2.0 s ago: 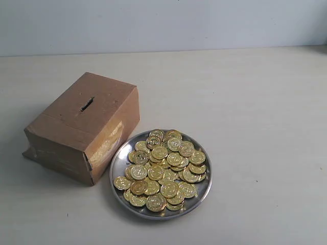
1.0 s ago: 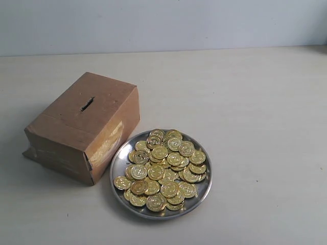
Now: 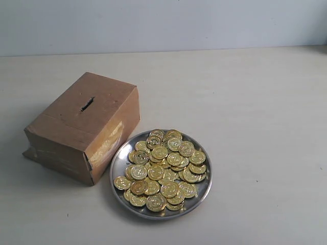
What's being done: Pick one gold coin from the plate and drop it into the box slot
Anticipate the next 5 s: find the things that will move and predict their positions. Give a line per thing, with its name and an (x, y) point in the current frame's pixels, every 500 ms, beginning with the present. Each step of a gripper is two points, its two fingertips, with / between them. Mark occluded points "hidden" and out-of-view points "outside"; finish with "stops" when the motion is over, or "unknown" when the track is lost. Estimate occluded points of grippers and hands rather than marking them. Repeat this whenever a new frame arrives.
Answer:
robot's right gripper: outside outside outside outside outside outside outside (190, 165)/(190, 164) (158, 178)/(167, 167) (147, 206)/(166, 184) (135, 201)/(156, 181)

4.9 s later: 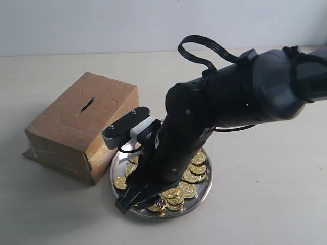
robot's right gripper: (136, 203)/(157, 183) (157, 193)/(177, 174) (150, 188)/(171, 170) (156, 188)/(176, 170) (160, 191)/(180, 172) (164, 193)/(184, 175) (160, 192)/(180, 174) (157, 190)/(178, 172) (157, 190)/(178, 172) (156, 192)/(177, 174) (153, 190)/(175, 175)

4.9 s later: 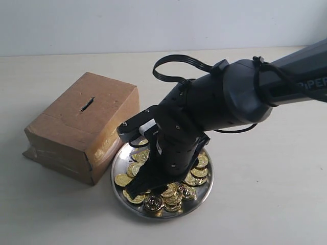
robot's left gripper: outside outside outside outside outside outside outside (30, 150)/(37, 133) (109, 148)/(116, 136) (143, 149)/(154, 140) (146, 148)/(157, 137)
robot's right gripper: (154, 190)/(176, 174) (156, 190)/(176, 177) (159, 192)/(177, 181) (157, 188)/(175, 178) (160, 175)/(172, 157) (149, 177)/(156, 154) (154, 172)/(160, 147) (153, 164)/(159, 138) (152, 161)/(158, 135) (149, 163)/(155, 138) (145, 157)/(151, 132)

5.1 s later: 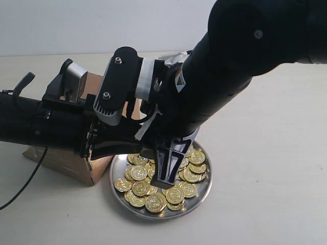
gold coin: hidden hidden hidden hidden hidden hidden (83, 91) (86, 99) hidden hidden hidden
robot's left gripper: (147, 147)/(156, 138) (147, 147)/(156, 138) (150, 144)/(151, 143) (150, 148)/(150, 147) (135, 113)/(135, 113) (89, 84)/(90, 84) (85, 90)/(85, 90) (89, 103)/(90, 104) (86, 105)/(96, 108) (83, 60)/(89, 62) outside
robot's right gripper: (145, 157)/(151, 132) (141, 156)/(148, 132) (141, 156)/(147, 132) (145, 161)/(154, 127) (177, 122)/(177, 122) (192, 132)/(192, 131) (190, 133)/(190, 133) (190, 134)/(190, 133) (189, 134)/(189, 134) (180, 122)/(180, 122) (168, 107)/(169, 107)

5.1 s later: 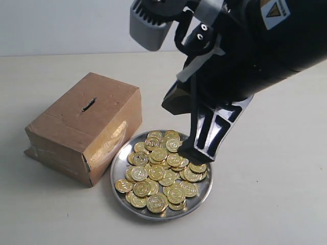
robot's right gripper: (168, 107)/(169, 107) (175, 89)/(175, 88) outside outside outside outside outside outside outside outside outside

